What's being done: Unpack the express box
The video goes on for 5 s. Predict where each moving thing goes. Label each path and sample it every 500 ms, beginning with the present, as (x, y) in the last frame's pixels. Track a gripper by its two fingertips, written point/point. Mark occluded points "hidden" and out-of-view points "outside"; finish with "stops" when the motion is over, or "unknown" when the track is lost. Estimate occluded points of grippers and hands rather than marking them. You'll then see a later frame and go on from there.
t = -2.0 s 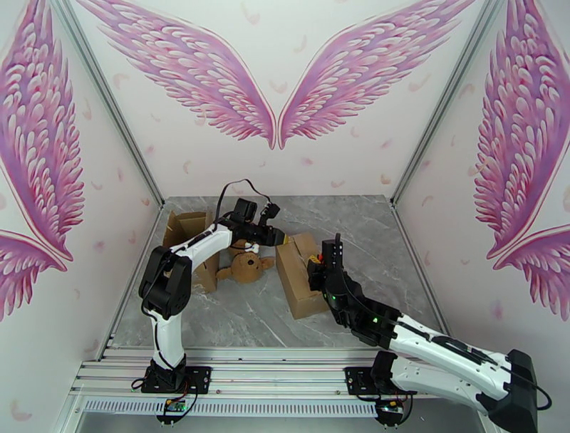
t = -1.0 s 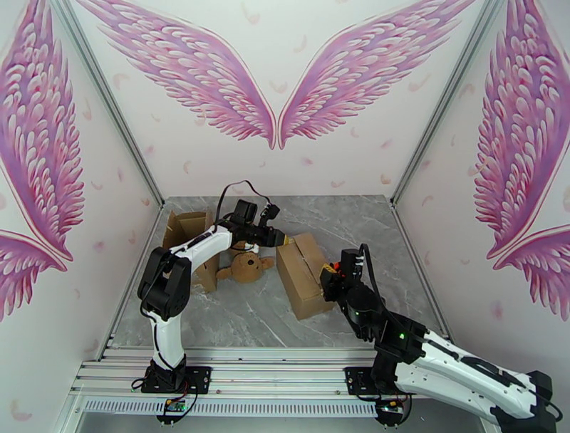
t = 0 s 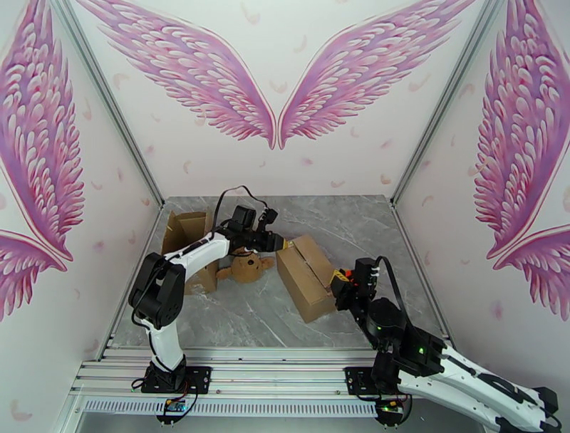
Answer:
taped cardboard box: (306, 279) (305, 280) (292, 237) (288, 221) (290, 221) (290, 220) (292, 223) (291, 246) (296, 253) (298, 249) (301, 262)
red utility knife: (346, 275) (347, 280) (357, 284) hidden hidden hidden (314, 248) (326, 245) (325, 256) (326, 250) (316, 222)
left gripper: (292, 246)/(292, 243) (289, 248)/(289, 245) (270, 248)/(270, 245) (268, 239)/(268, 235) (271, 229)/(271, 226) (271, 224)/(271, 221) (273, 223)/(273, 219) (282, 218)/(282, 214) (284, 231)/(284, 227) (284, 236)/(284, 233) (305, 269)/(306, 266)
right gripper: (334, 273)/(338, 271) (334, 276)/(339, 274) (345, 279)/(350, 278) (343, 272)/(349, 269) (331, 257)/(336, 255) (317, 244)/(321, 242) (309, 240)/(314, 238) (321, 241)/(325, 239) (320, 250)/(324, 247) (320, 242)/(324, 239) (310, 224)/(314, 221)

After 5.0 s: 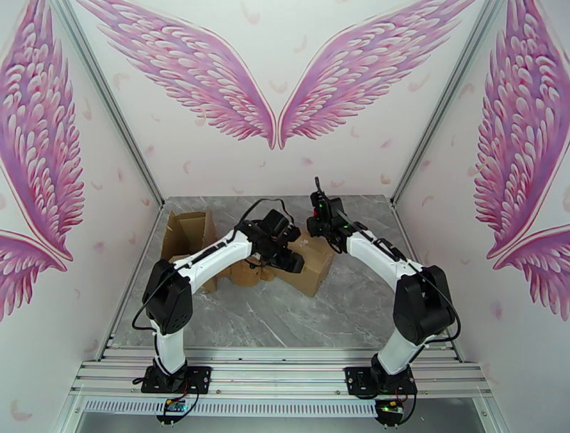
taped cardboard box: (301, 262) (297, 259) (295, 257) (295, 255) (296, 254) (296, 254) (297, 254) (297, 253) (297, 253) (299, 252) (305, 249)
red utility knife: (316, 222) (329, 215) (343, 257) (350, 257) (357, 257) (363, 252) (362, 246) (361, 243) (361, 242) (362, 244) (364, 249)
left gripper: (305, 269)/(306, 266) (297, 258)/(298, 255) (274, 221)/(274, 217) (279, 232)/(280, 229) (283, 243)/(285, 240) (294, 262)/(295, 259) (301, 272)/(302, 268) (302, 270)/(302, 267) (302, 269)/(303, 266) (304, 266)/(305, 263) (308, 261)/(309, 258)
right gripper: (310, 224)/(314, 221) (322, 214)/(327, 211) (338, 254)/(342, 250) (345, 255)/(349, 250) (352, 256)/(355, 250) (357, 252)/(360, 244) (356, 246)/(360, 238) (354, 243)/(359, 236) (355, 241)/(359, 234) (357, 243)/(361, 236) (360, 249)/(364, 243)

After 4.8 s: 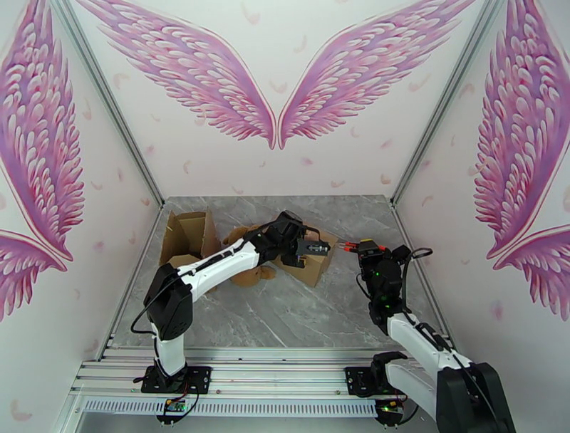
taped cardboard box: (303, 250) (308, 248) (313, 246) (320, 244) (323, 249) (328, 257) (334, 263) (339, 269) stops
red utility knife: (363, 248) (364, 252) (364, 257) (360, 259) (364, 267) (373, 271) (382, 269) (390, 269) (395, 271) (402, 275) (396, 273)
left gripper: (306, 262)/(307, 258) (309, 260)/(310, 257) (313, 258)/(314, 255) (320, 257)/(320, 253) (312, 258)/(313, 254) (309, 254)/(309, 251) (314, 249)/(314, 245) (318, 245)/(318, 241) (319, 247)/(319, 243) stops
right gripper: (359, 248)/(363, 241) (362, 252)/(366, 245) (364, 257)/(369, 250) (359, 259)/(363, 252) (362, 266)/(366, 258) (370, 270)/(373, 261) (376, 269)/(380, 261) (381, 268)/(386, 260) (387, 269)/(392, 261) (392, 274)/(399, 265) (387, 271)/(394, 264)

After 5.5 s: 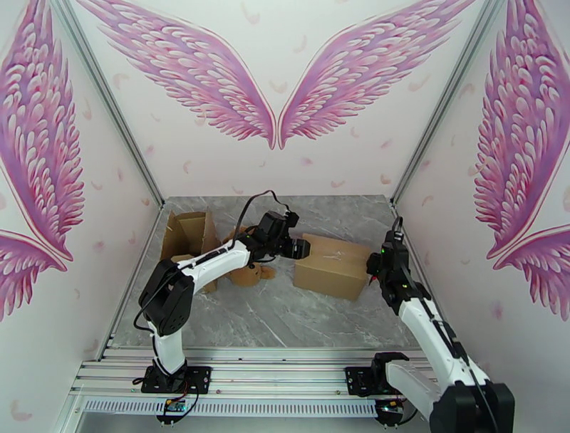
taped cardboard box: (333, 267) (321, 259) (308, 250) (312, 255) (315, 259) stops
red utility knife: (377, 269) (371, 248) (366, 226) (353, 229) (339, 231) (350, 231) (367, 230) (383, 229) (385, 232) (382, 235) (380, 239)
left gripper: (313, 251)/(313, 248) (300, 250)/(301, 246) (288, 249)/(289, 245) (301, 257)/(302, 254) (314, 266)/(315, 263) (315, 273)/(316, 269) (312, 278)/(314, 275) (310, 284)/(311, 280) (311, 284)/(312, 281) stops
right gripper: (370, 265)/(374, 260) (365, 245)/(369, 241) (360, 225)/(364, 222) (346, 228)/(351, 225) (332, 231)/(337, 228) (343, 231)/(347, 228) (360, 231)/(363, 226) (377, 231)/(380, 224) (379, 233)/(382, 226) (377, 236)/(380, 228) (375, 239)/(379, 231)

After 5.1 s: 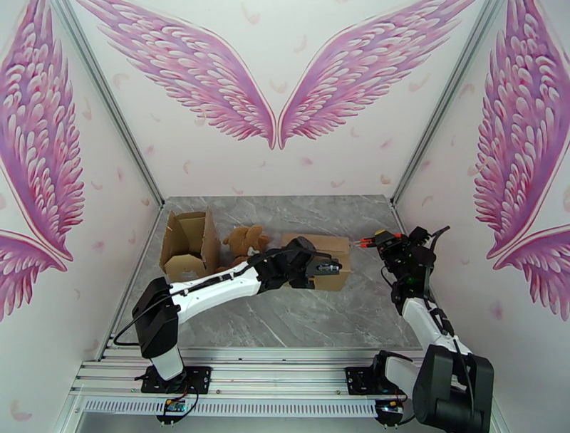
taped cardboard box: (315, 262) (313, 263) (311, 263) (315, 261) (319, 257) (326, 253) (328, 250) (327, 248) (325, 246) (324, 244) (326, 241)
red utility knife: (379, 240) (376, 248) (374, 254) (375, 256) (376, 258) (377, 259) (375, 257) (368, 256) (367, 251) (366, 246) (368, 242)
left gripper: (315, 282)/(316, 278) (313, 283)/(314, 279) (313, 283)/(314, 279) (321, 279)/(322, 275) (327, 274)/(328, 271) (326, 269)/(327, 265) (325, 267)/(326, 263) (323, 267)/(324, 263) (320, 266)/(321, 262) (316, 264)/(318, 260) (320, 259)/(322, 256)
right gripper: (375, 240)/(379, 232) (373, 247)/(377, 239) (372, 252)/(375, 244) (373, 254)/(377, 246) (374, 256)/(378, 248) (375, 257)/(379, 249) (373, 256)/(377, 247) (369, 254)/(373, 245) (367, 249)/(370, 240) (365, 244)/(367, 235) (366, 241)/(368, 232)

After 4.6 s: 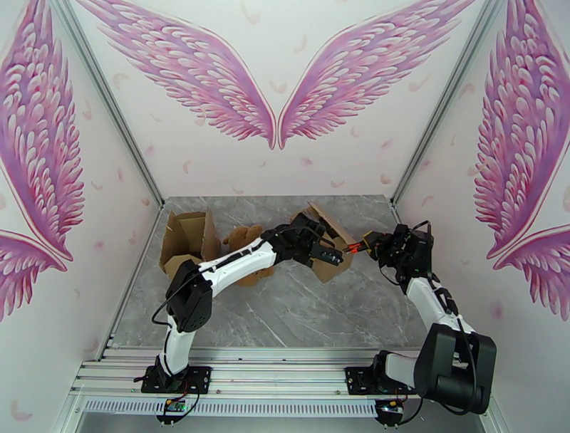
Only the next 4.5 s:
taped cardboard box: (324, 243) (326, 241) (334, 239) stops
red utility knife: (366, 245) (368, 241) (367, 246) (366, 250) (370, 249) (387, 239) (399, 239) (390, 259) (383, 271) (382, 271)
left gripper: (315, 263)/(317, 259) (321, 258)/(323, 255) (328, 252)/(329, 249) (327, 253)/(328, 250) (318, 254)/(318, 251) (309, 256)/(307, 252) (302, 260)/(300, 256) stops
right gripper: (364, 243)/(366, 234) (367, 240)/(368, 231) (367, 244)/(369, 235) (367, 248)/(370, 239) (370, 247)/(373, 237) (387, 238)/(390, 229) (398, 239)/(401, 231) (390, 260)/(393, 253) (385, 273)/(387, 263) (388, 278)/(389, 256)

